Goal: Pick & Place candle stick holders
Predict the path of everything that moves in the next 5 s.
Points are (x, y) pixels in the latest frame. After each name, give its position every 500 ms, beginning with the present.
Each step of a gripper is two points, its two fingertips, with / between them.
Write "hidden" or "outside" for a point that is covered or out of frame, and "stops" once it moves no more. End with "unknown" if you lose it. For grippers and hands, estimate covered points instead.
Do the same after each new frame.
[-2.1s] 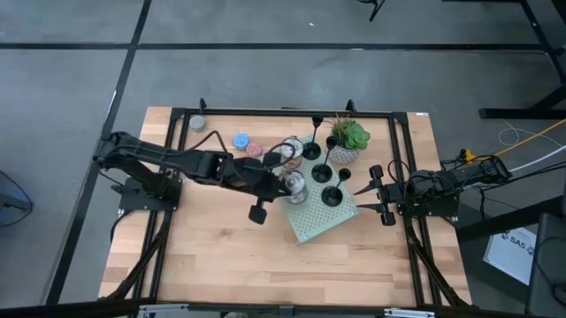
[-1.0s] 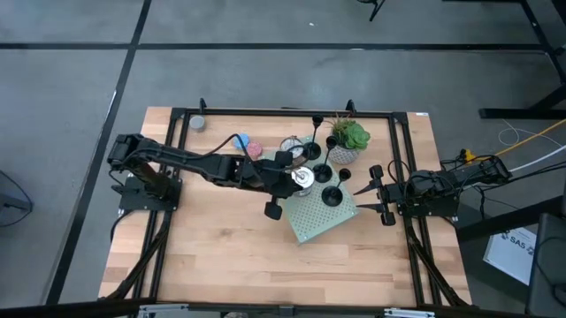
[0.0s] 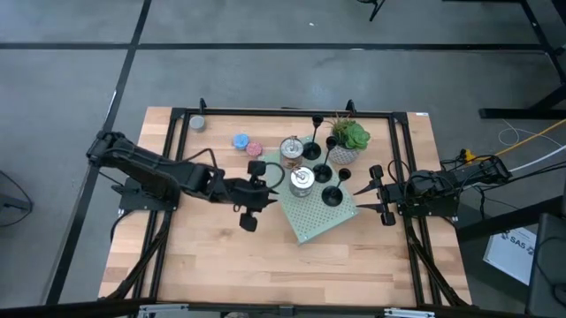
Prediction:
robot's left gripper: (278, 193)/(277, 199) (285, 191)/(285, 193) (291, 191)/(291, 193) (294, 186)/(294, 188) (279, 190)/(279, 192) (260, 188)/(260, 188) (250, 177)/(250, 178) (243, 173)/(245, 177) (243, 175)/(244, 180) (243, 175)/(245, 181) (242, 161)/(243, 164)

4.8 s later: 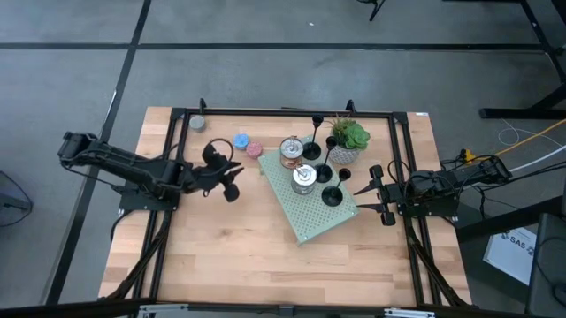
robot's left gripper: (242, 164)/(244, 168) (243, 161)/(244, 163) (246, 159)/(247, 160) (248, 158)/(249, 159) (248, 158)/(249, 158) (252, 169)/(253, 170) (249, 158)/(253, 166) (236, 143)/(243, 157) (231, 136)/(237, 151) (239, 129)/(243, 144) (242, 133)/(242, 148)

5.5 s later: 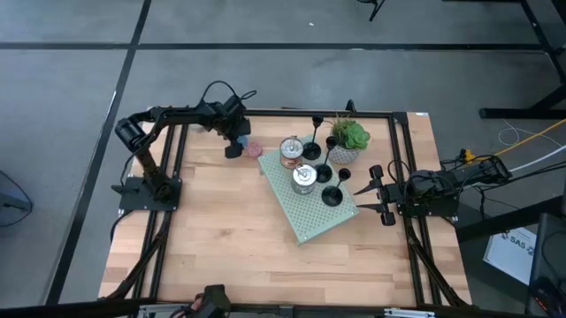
blue candle tin: (241, 141) (239, 139) (238, 136) (251, 154) (268, 181) (292, 208) (293, 218) stops
robot's left gripper: (243, 135)/(244, 149) (243, 136)/(244, 145) (239, 133)/(240, 141) (253, 142)/(252, 152) (274, 176)/(270, 185) (297, 206)/(293, 213) (299, 219)/(295, 226) (302, 215)/(297, 223) (304, 216)/(298, 229) (305, 217)/(300, 234) (280, 198)/(278, 216)

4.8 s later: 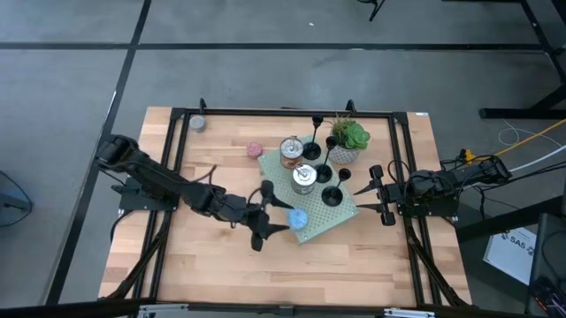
robot's left gripper: (294, 209)/(291, 227) (262, 185)/(262, 203) (252, 162)/(255, 179) (241, 146)/(246, 161) (234, 137)/(241, 150) (249, 140)/(252, 153) (248, 132)/(253, 145) (253, 138)/(258, 152) (256, 139)/(261, 153) (257, 137)/(261, 152) (249, 136)/(254, 151)

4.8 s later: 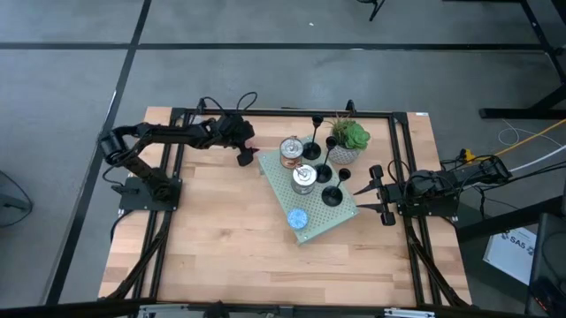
pink candle tin: (248, 147) (248, 148) (247, 149) (247, 148) (246, 145) (247, 142) (253, 154) (260, 168) (268, 178) (276, 187) (281, 191)
robot's left gripper: (255, 135)/(259, 150) (248, 138)/(252, 153) (247, 142)/(252, 156) (248, 142)/(253, 155) (249, 144)/(252, 151) (249, 136)/(252, 145) (254, 146)/(254, 157) (263, 178)/(260, 187) (277, 194)/(273, 200) (281, 192)/(277, 198) (285, 192)/(282, 200)

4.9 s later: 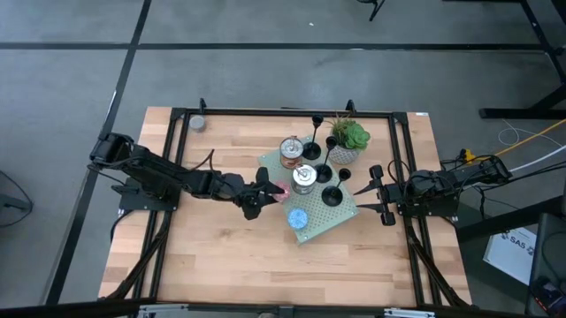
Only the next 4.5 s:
robot's left gripper: (284, 192)/(281, 199) (287, 192)/(284, 201) (289, 191)/(285, 206) (280, 179)/(279, 197) (248, 142)/(253, 158) (214, 109)/(226, 119) (207, 116)/(220, 125) (198, 117)/(209, 128) (197, 118)/(209, 127) (201, 109)/(213, 118)

